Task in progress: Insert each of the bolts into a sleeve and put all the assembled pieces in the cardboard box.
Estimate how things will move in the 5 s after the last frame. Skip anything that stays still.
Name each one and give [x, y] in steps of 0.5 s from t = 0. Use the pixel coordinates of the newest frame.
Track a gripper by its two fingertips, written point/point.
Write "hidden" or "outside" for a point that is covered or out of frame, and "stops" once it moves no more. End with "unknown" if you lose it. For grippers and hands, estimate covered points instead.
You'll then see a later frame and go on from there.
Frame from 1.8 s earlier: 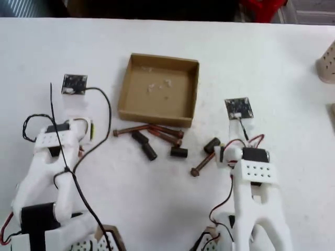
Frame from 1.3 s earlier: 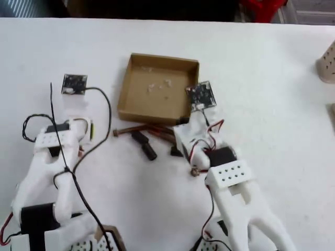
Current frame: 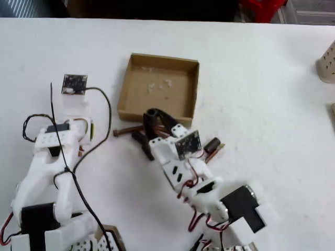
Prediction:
copper bolt: [82, 140] [86, 127] [91, 114] [96, 101] [98, 96] [113, 103] [127, 111] [135, 115] [137, 117] [142, 121] [147, 124]
black sleeve: [152, 115] [152, 125] [153, 134] [154, 144] stops
left gripper: [79, 130]/[85, 130] [83, 119]/[90, 119] [87, 108]/[95, 108] [92, 97]/[100, 98] [92, 90]/[102, 89] [108, 99]/[119, 96] [123, 106]/[135, 104] [131, 111]/[143, 109] [132, 114]/[144, 111] [137, 118]/[150, 115] [142, 121]/[155, 119]
right gripper: [146, 116]/[158, 111] [147, 126]/[158, 120] [147, 135]/[159, 130] [148, 145]/[160, 139] stops

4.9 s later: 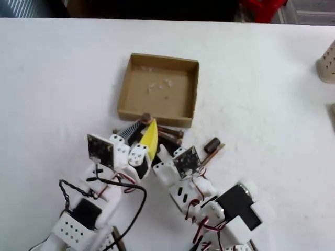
copper bolt: [147, 124] [147, 124] [147, 124] [148, 126] [149, 129] [151, 131] [151, 133] [153, 140] [155, 144] stops
left gripper: [142, 121]/[155, 119] [142, 121]/[155, 119] [142, 121]/[155, 119] [143, 122]/[156, 120] [144, 124]/[157, 123] [146, 125]/[158, 126] [146, 128]/[158, 129] [146, 135]/[162, 138] [144, 136]/[173, 145] [140, 134]/[177, 145] [136, 131]/[180, 144]

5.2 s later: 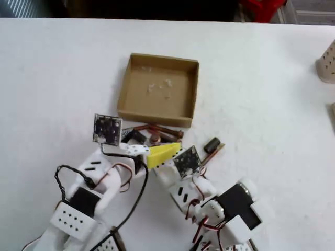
copper bolt: [155, 145] [155, 145] [155, 145] [158, 144] [164, 138] [176, 124] [186, 101] hidden [178, 95] stops
black sleeve: [155, 144] [155, 144] [155, 144] [158, 143] [164, 138] [176, 123] [186, 99] hidden hidden hidden hidden
left gripper: [134, 130]/[181, 144] [127, 133]/[174, 141] [110, 119]/[158, 116] [81, 132]/[104, 130] [74, 151]/[86, 149] [77, 161]/[87, 158] stops
right gripper: [149, 146]/[161, 140] [149, 146]/[161, 140] [149, 146]/[161, 140] [152, 144]/[164, 138] [158, 139]/[170, 133] [169, 123]/[182, 119] [179, 99]/[193, 97] [179, 77]/[191, 75] [175, 83]/[186, 81] [176, 93]/[188, 91] [180, 94]/[194, 92]

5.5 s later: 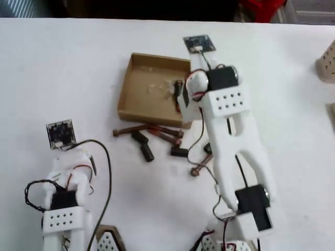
left gripper: [77, 161]/[87, 158] [77, 161]/[87, 158] [77, 161]/[87, 158] [77, 161]/[87, 158] [77, 161]/[87, 158] [77, 161]/[87, 158] [80, 158]/[90, 156] [90, 144]/[103, 142] [103, 134]/[119, 130] [116, 129]/[134, 121] [117, 132]/[140, 120]
right gripper: [184, 96]/[201, 93] [156, 140]/[169, 132] [142, 151]/[154, 142] [141, 154]/[153, 145] [143, 154]/[152, 148] [161, 154]/[169, 149] [185, 156]/[193, 152] [196, 161]/[204, 158] [200, 163]/[208, 160] stops

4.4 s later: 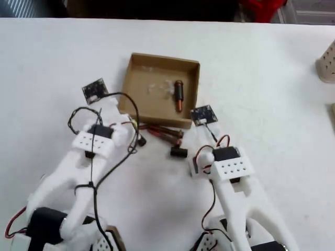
black sleeve: hidden hidden hidden hidden hidden hidden hidden [159, 133] [137, 125] [132, 123] [136, 134]
copper bolt: [131, 130] [131, 130] [131, 128] [126, 130] [110, 134] [85, 134] [81, 134] [81, 135] [81, 135] stops
black sleeve: [138, 138] [138, 138] [139, 138] [138, 148] [137, 161] [137, 164] stops
left gripper: [115, 129]/[133, 121] [117, 131]/[139, 120] [116, 132]/[136, 120] [114, 129]/[126, 121] [100, 128]/[106, 124] [76, 130]/[81, 125] [76, 127]/[83, 125] [78, 125]/[85, 126] [79, 125]/[86, 126] stops
right gripper: [200, 163]/[208, 160] [200, 163]/[208, 160] [200, 163]/[208, 160] [200, 163]/[208, 159] [200, 163]/[208, 159] [199, 162]/[207, 159] [186, 153]/[195, 152] [153, 134]/[164, 131] [131, 127]/[143, 122] [126, 124]/[137, 119] [130, 136]/[141, 131]

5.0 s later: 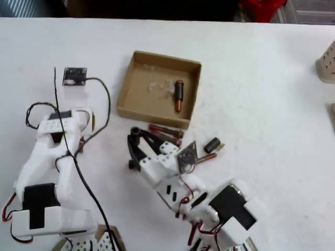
black sleeve: [136, 134] [139, 143] [138, 144] [139, 146] [139, 146] [139, 146] [139, 146] hidden hidden hidden hidden
copper bolt: [83, 136] [86, 134] hidden [104, 99] [110, 97] [117, 100] [125, 103] [139, 104] [137, 114] [135, 120] [134, 125]
left gripper: [81, 127]/[87, 127] [84, 124]/[91, 125] [91, 115]/[97, 116] [98, 98]/[107, 98] [104, 91]/[114, 89] [112, 94]/[122, 92] [120, 99]/[131, 97] [134, 99]/[145, 99] [132, 109]/[144, 110] [129, 116]/[141, 116] [128, 121]/[141, 121]
right gripper: [130, 136]/[141, 131] [133, 145]/[145, 140] [132, 146]/[144, 141] [133, 148]/[144, 143] [133, 148]/[144, 144] [133, 149]/[144, 144] [133, 149]/[144, 144] [133, 150]/[144, 145] stops

